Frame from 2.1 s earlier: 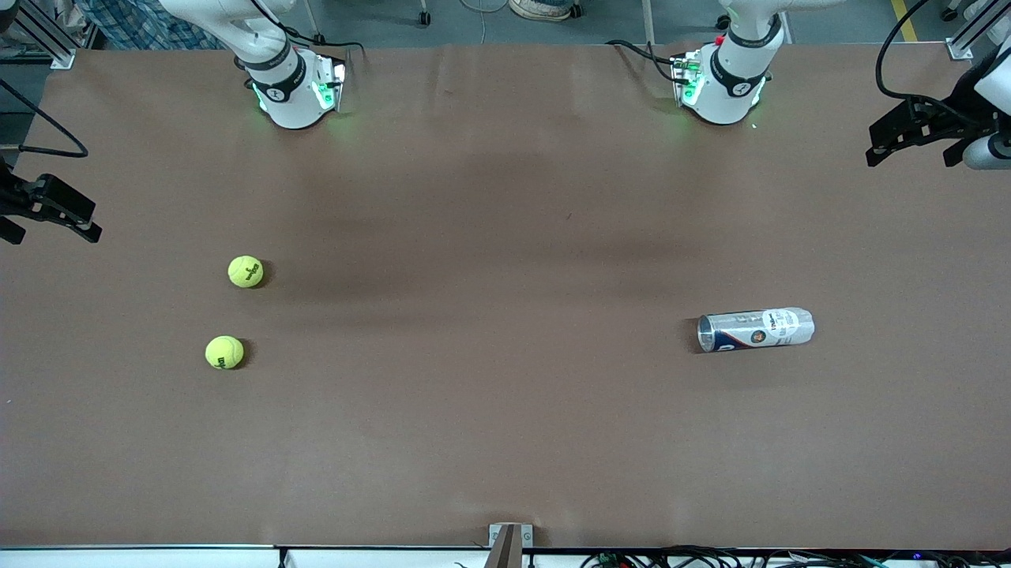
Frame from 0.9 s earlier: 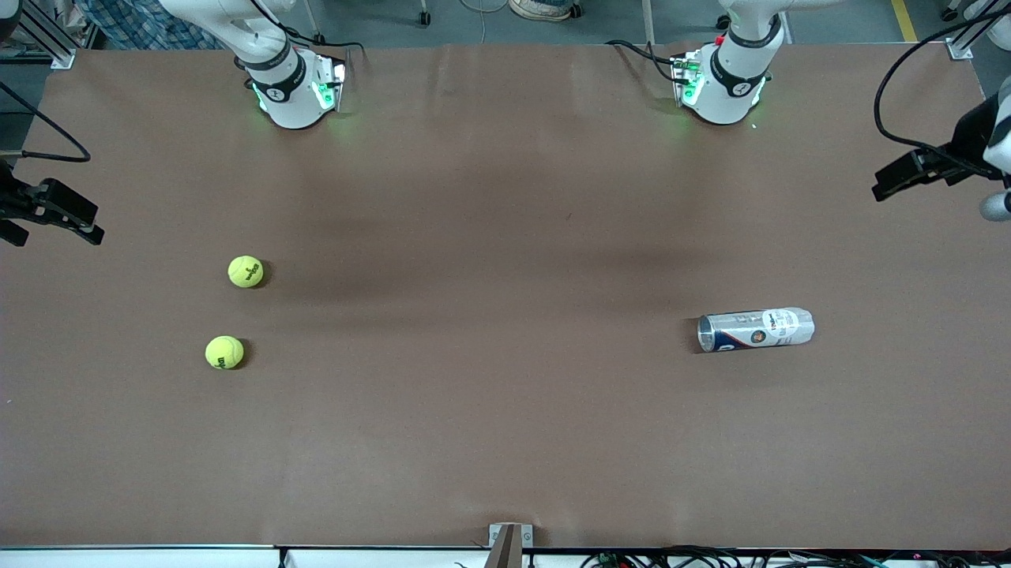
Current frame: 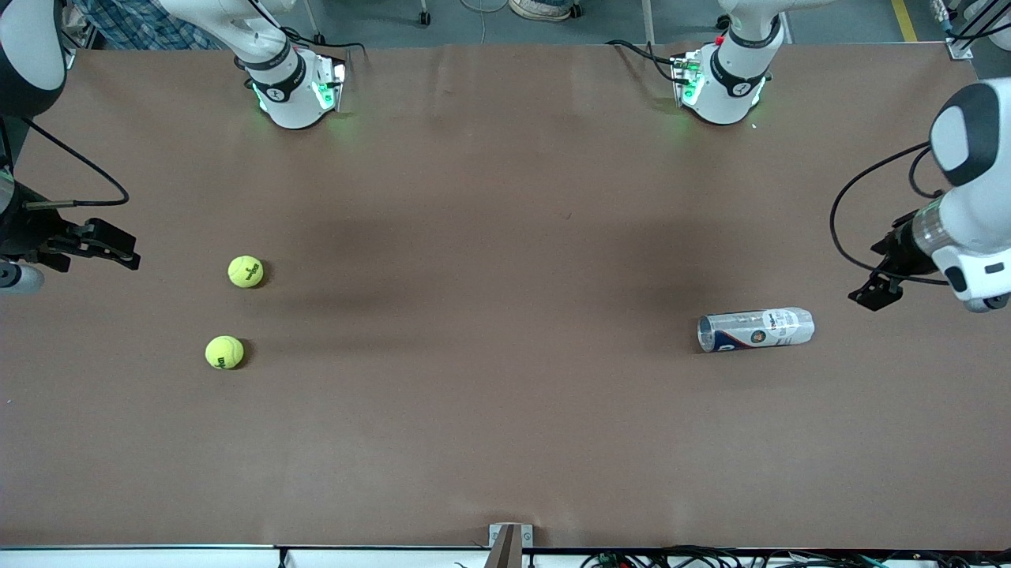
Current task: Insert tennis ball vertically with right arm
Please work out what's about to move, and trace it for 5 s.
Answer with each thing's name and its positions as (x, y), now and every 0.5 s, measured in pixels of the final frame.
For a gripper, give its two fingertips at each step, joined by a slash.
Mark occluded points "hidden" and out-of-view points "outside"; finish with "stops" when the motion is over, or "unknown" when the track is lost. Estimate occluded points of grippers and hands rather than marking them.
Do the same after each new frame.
clear tennis ball can: (755, 330) (755, 330) (755, 330) (755, 330) (755, 330) (753, 331) (745, 335) (697, 333) (633, 322) (570, 309) (522, 305)
robot's left gripper: (856, 298)/(876, 254) (812, 328)/(815, 281) (773, 341)/(773, 297) (768, 347)/(768, 304) (760, 350)/(760, 308) (759, 347)/(759, 313) (757, 347)/(756, 318) (704, 351)/(705, 322) (624, 338)/(628, 309) (554, 327)/(560, 298) (504, 326)/(509, 298)
robot's right gripper: (70, 265)/(135, 263) (96, 278)/(159, 274) (97, 293)/(161, 289) (104, 306)/(165, 304) (115, 323)/(173, 321) (151, 347)/(202, 346) (158, 349)/(205, 348) (170, 355)/(214, 353) (182, 358)/(225, 357) (191, 356)/(232, 354) (197, 354)/(238, 352)

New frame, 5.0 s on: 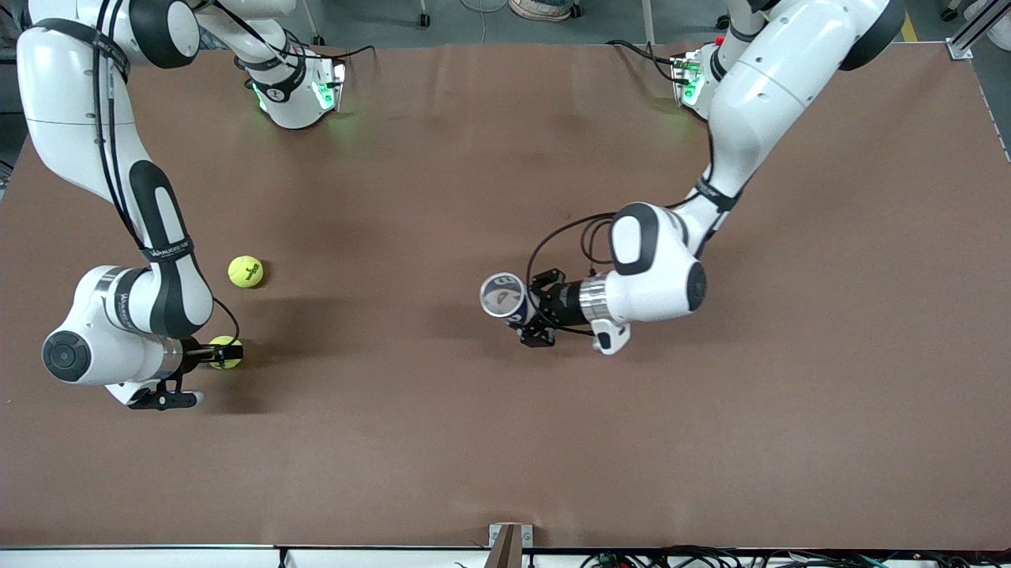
yellow tennis ball: (224, 352) (225, 352) (241, 341) (298, 304) (368, 291) (412, 295) (440, 302) (452, 306) (456, 309) (461, 311) (464, 312)
clear tennis ball can: (525, 305) (488, 306) (488, 316) (481, 316) stops
robot's left gripper: (508, 327)/(513, 299) (482, 330)/(487, 303) (481, 341)/(484, 313) (477, 339)/(480, 311) stops
robot's right gripper: (196, 354)/(237, 352) (207, 354)/(236, 353) (222, 347)/(251, 344) (279, 303)/(313, 305) (370, 273)/(403, 284) (412, 285)/(442, 299) (422, 296)/(451, 312) (432, 297)/(463, 315) (391, 295)/(433, 318) (211, 299)/(259, 307) (196, 287)/(239, 291)

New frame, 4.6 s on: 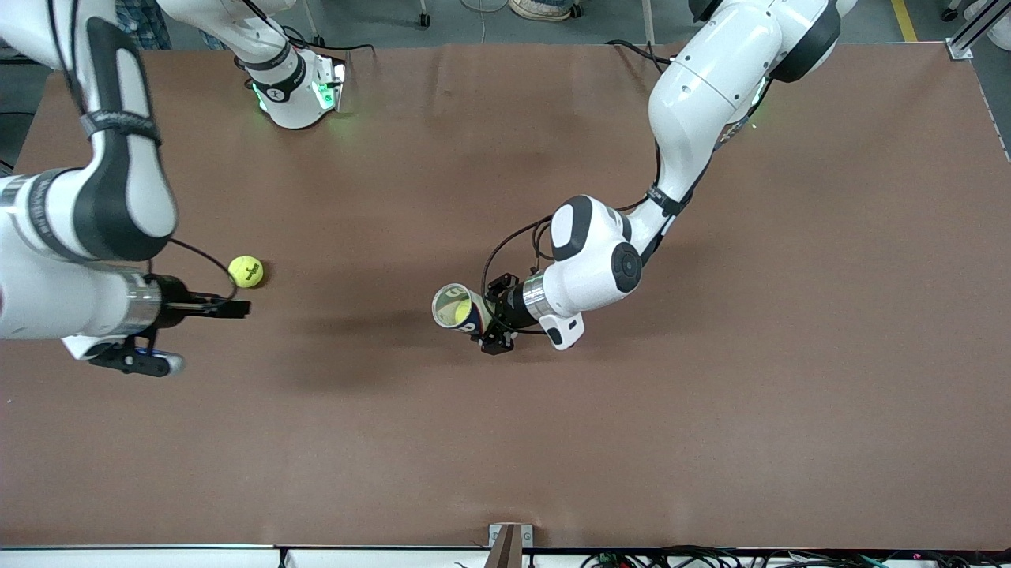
yellow tennis ball: (245, 271) (245, 271) (245, 271) (245, 271) (245, 271) (246, 271) (256, 264) (293, 246) (365, 251) (404, 273) (421, 294)
robot's right gripper: (199, 299)/(246, 306) (200, 284)/(243, 288) (216, 269)/(257, 272) (217, 267)/(257, 270) (221, 267)/(260, 271) (232, 269)/(260, 271) (241, 264)/(268, 264) (273, 243)/(306, 246) (371, 231)/(405, 239) (392, 271)/(427, 276) (408, 295)/(443, 297)

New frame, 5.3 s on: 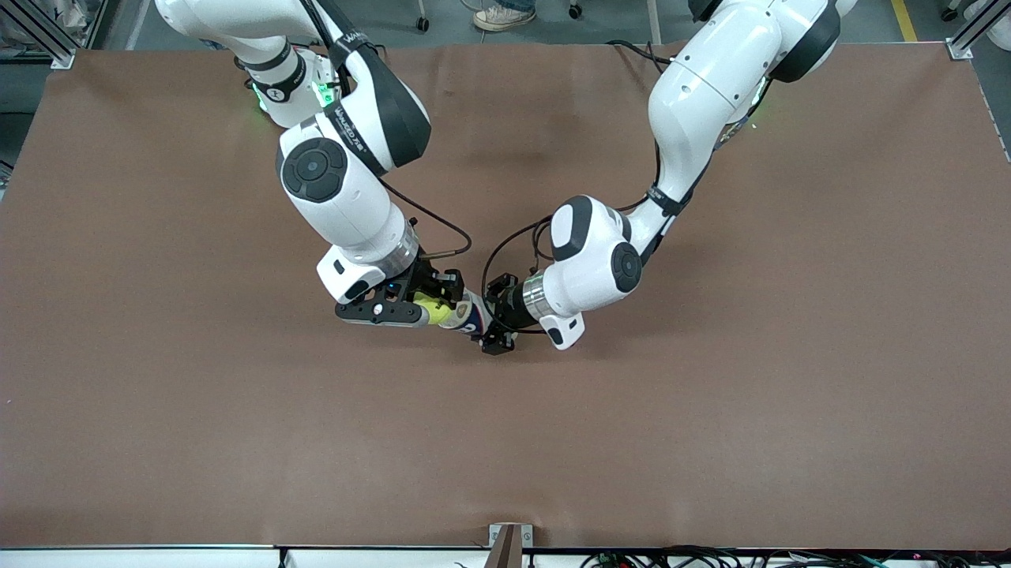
yellow tennis ball: (433, 305) (440, 308) (447, 310) (453, 312) (459, 315) (460, 313) (458, 309) (455, 305) (459, 308) (465, 312) (470, 316)
robot's left gripper: (472, 340)/(475, 309) (472, 340)/(475, 309) (472, 340)/(475, 309) (472, 340)/(475, 309) (473, 341)/(475, 309) (490, 359)/(490, 326) (475, 352)/(475, 320) (449, 330)/(450, 299) (458, 338)/(458, 307) (465, 342)/(465, 311) (469, 347)/(468, 308)
robot's right gripper: (418, 302)/(452, 304) (423, 307)/(457, 309) (429, 306)/(463, 307) (425, 302)/(471, 303) (395, 281)/(445, 285) (310, 232)/(365, 239) (200, 207)/(258, 210) (76, 205)/(135, 207) (52, 210)/(115, 213) (16, 218)/(83, 221) (6, 220)/(76, 224)

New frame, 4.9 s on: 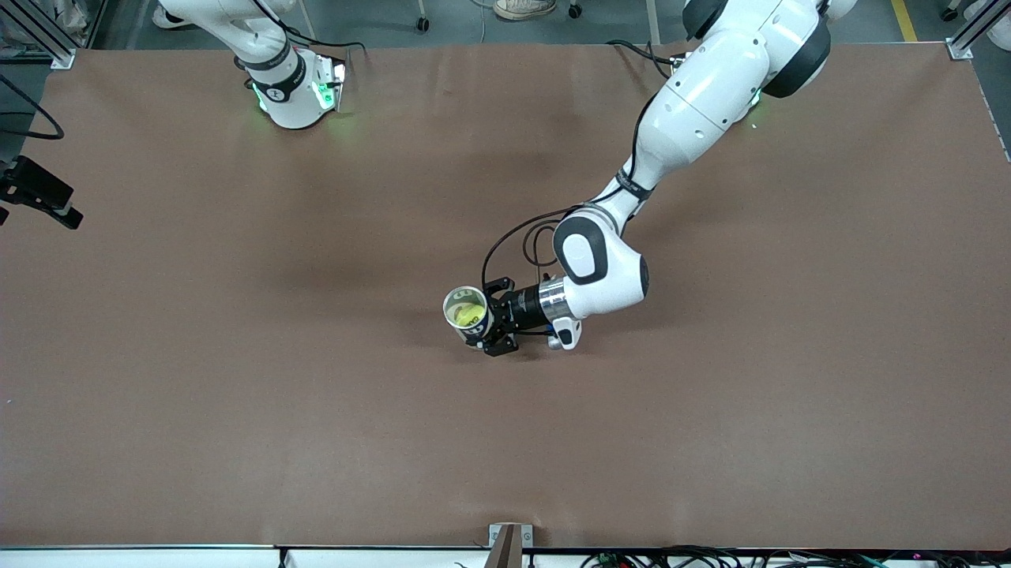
robot's left gripper: (466, 344)/(466, 310) (475, 350)/(474, 309) (486, 352)/(484, 312) (497, 356)/(493, 316) (507, 353)/(504, 312) (524, 341)/(529, 303) (589, 348)/(611, 317) (673, 356)/(707, 328) (732, 328)/(780, 311) (783, 289)/(838, 283) (800, 232)/(863, 236)

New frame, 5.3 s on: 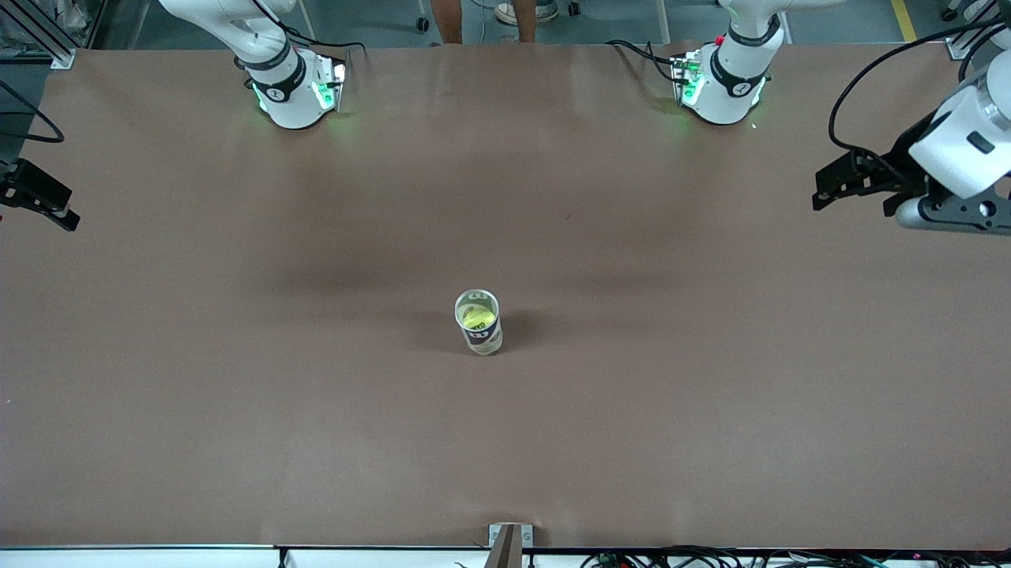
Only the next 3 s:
robot's left gripper: (816, 204)/(881, 209) (818, 168)/(885, 173) (833, 164)/(903, 167) (834, 164)/(903, 165) (837, 155)/(907, 156) stops

